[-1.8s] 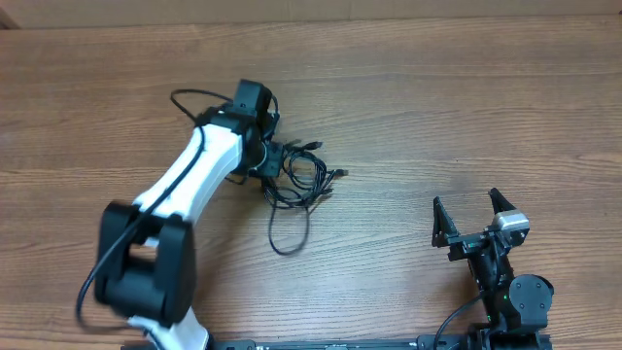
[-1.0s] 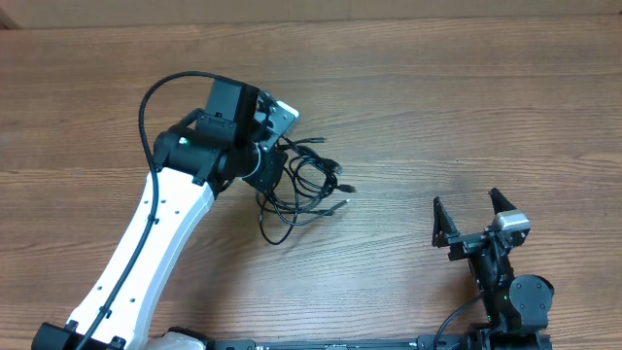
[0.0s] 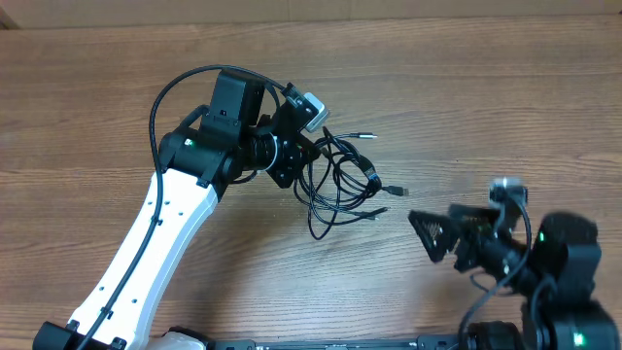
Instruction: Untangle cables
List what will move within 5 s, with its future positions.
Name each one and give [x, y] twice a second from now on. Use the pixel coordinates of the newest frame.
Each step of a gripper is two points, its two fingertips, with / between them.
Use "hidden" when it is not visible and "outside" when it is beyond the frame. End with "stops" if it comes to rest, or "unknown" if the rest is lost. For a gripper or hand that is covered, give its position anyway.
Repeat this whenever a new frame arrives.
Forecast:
tangled black cable bundle: [339, 181] [350, 188] [360, 197] [365, 204] [360, 204] [353, 204] [348, 201] [350, 198] [357, 199] [369, 192] [339, 187]
robot's left gripper: [318, 152]/[318, 152] [322, 155]/[323, 155] [357, 168]/[357, 168] [342, 209]/[342, 210] [354, 193]/[355, 193] [335, 178]/[335, 178] [340, 172]/[341, 172] [352, 186]/[352, 186] [360, 201]/[360, 202] [361, 216]/[361, 216] [318, 192]/[318, 192]
robot's right gripper: [410, 213]/[444, 205] [395, 199]/[414, 190] [382, 197]/[406, 192] [396, 183]/[428, 185] [394, 185]/[426, 187] [380, 172]/[406, 164] [361, 194]/[387, 179] [371, 181]/[405, 171] [366, 181]/[399, 170] [373, 172]/[411, 166] [394, 160]/[435, 167]

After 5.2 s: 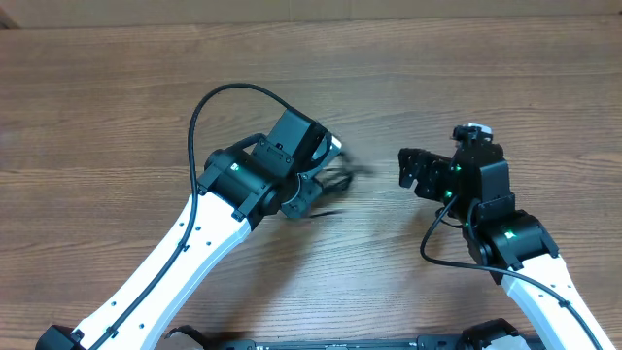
tangled black cable bundle: [316, 187] [277, 200] [268, 203] stops
robot's left gripper: [297, 182]/[297, 182] [277, 166]/[302, 184] [267, 159]/[311, 190] [273, 173]/[315, 197] [226, 163]/[272, 169] [216, 160]/[263, 161] [217, 158]/[263, 159] [218, 154]/[264, 155] [219, 149]/[265, 150] [222, 147]/[268, 148] [226, 151]/[271, 152]
robot's right gripper: [403, 156]/[444, 166] [397, 160]/[440, 171] [394, 178]/[436, 189] [384, 188]/[425, 197] [377, 197]/[417, 205] [322, 219]/[360, 216] [295, 224]/[328, 221] [294, 218]/[324, 215] [291, 222]/[321, 219] [294, 220]/[307, 218] [291, 211]/[312, 209]

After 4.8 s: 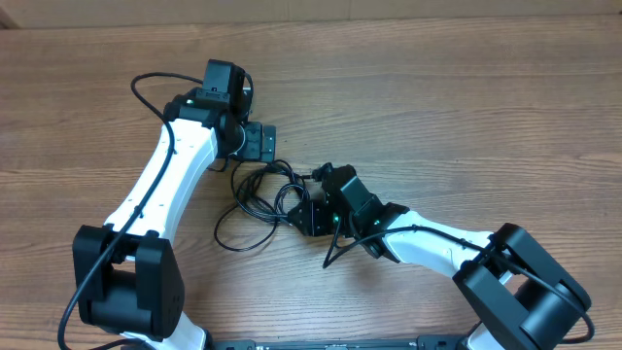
tangled black cable bundle: [267, 199] [267, 199] [264, 208] [301, 166] [314, 173] [313, 177] [310, 179] [305, 174] [299, 170] [291, 168] [290, 166]
robot's left gripper: [225, 149]/[270, 150] [226, 152]/[271, 152] [238, 153]/[279, 157] [277, 159]/[306, 172] [275, 157]/[307, 172] [288, 155]/[299, 160] [303, 157]/[305, 158] [303, 165]/[303, 165] [284, 151]/[284, 152] [271, 149]/[272, 149] [270, 145]/[270, 145]
robot's right gripper: [292, 216]/[309, 214] [297, 210]/[310, 208] [304, 205]/[304, 205] [337, 173]/[337, 173] [351, 179]/[351, 179] [350, 184]/[350, 184] [349, 183]/[349, 183] [352, 183]/[368, 180] [349, 176]/[391, 170] [343, 169]/[383, 161] [335, 181]/[371, 165]

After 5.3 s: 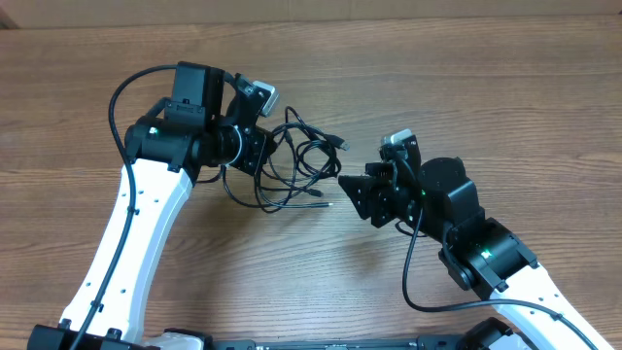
tangled black cable bundle: [293, 165] [305, 169] [309, 171] [305, 168] [302, 167] [298, 165] [294, 163] [313, 169] [329, 175] stops
robot's left gripper: [274, 146]/[275, 146] [289, 149]/[289, 149] [293, 150]/[293, 150] [290, 149]/[290, 149] [285, 148]/[285, 148] [285, 148]/[285, 149] [280, 146]/[280, 146] [302, 153]/[302, 153] [316, 159]/[316, 159] stops
robot's right gripper: [343, 180]/[365, 169] [345, 179]/[366, 169] [356, 176]/[359, 174] [350, 175]/[350, 175] [337, 177]/[337, 177] [340, 180]/[357, 172] [349, 173]/[364, 166] [356, 166]/[372, 161] [361, 161]/[375, 158] [358, 159]/[376, 155] [367, 155]/[368, 155]

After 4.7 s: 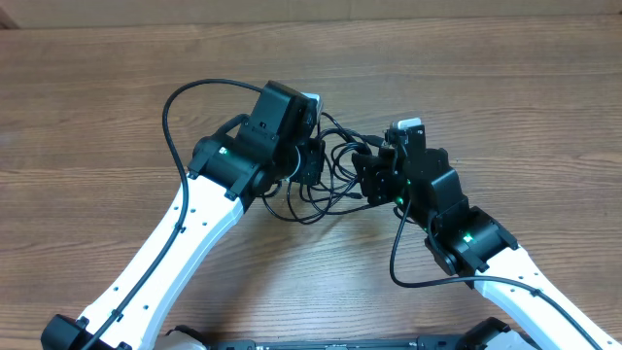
tangled black cable bundle: [328, 172] [326, 172] [316, 166] [315, 172] [308, 174] [310, 176] [313, 177] [316, 178] [309, 175] [298, 175] [288, 175]
robot's left gripper: [314, 156]/[314, 156] [313, 156]/[313, 156] [301, 150]/[302, 150] [299, 151]/[299, 151] [292, 153]/[293, 153] [293, 159]/[293, 159] [300, 162]/[300, 162] [308, 162]/[308, 162] [276, 150]/[276, 150] [255, 150]/[255, 150] [273, 151]/[273, 151]
robot's right gripper: [357, 158]/[378, 153] [367, 155]/[367, 155] [345, 159]/[345, 159] [315, 160]/[315, 160] [317, 167]/[319, 165] [348, 159]/[367, 157] [347, 158]/[365, 156] [356, 154]/[356, 154] [320, 147]/[320, 147] [315, 159]/[315, 158] [331, 155]/[351, 151]

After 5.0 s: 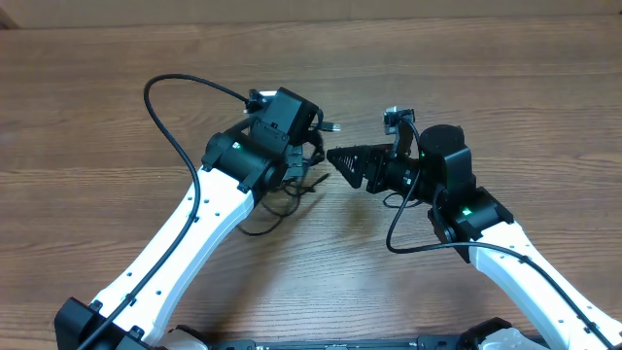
tangled black cable bundle: [288, 175] [302, 177] [317, 179] [318, 181] [317, 177] [321, 174] [326, 171] [320, 171] [325, 168] [328, 165] [323, 169]
robot's left gripper: [273, 151]/[273, 151] [298, 158]/[299, 157] [307, 158]/[307, 158] [314, 160]/[315, 160] [311, 158]/[311, 158] [307, 157]/[307, 157] [307, 157]/[307, 157] [311, 153]/[311, 153] [320, 151]/[320, 151] [327, 153]/[327, 153] [325, 154]/[326, 154]
robot's right gripper: [331, 155]/[351, 151] [357, 145]/[366, 143] [354, 145]/[372, 141] [358, 149]/[358, 149] [347, 153]/[347, 153] [329, 152]/[329, 152] [324, 151]/[324, 151] [341, 146]/[341, 146] [333, 142]/[333, 142] [341, 142]/[341, 142] [336, 138]/[336, 138]

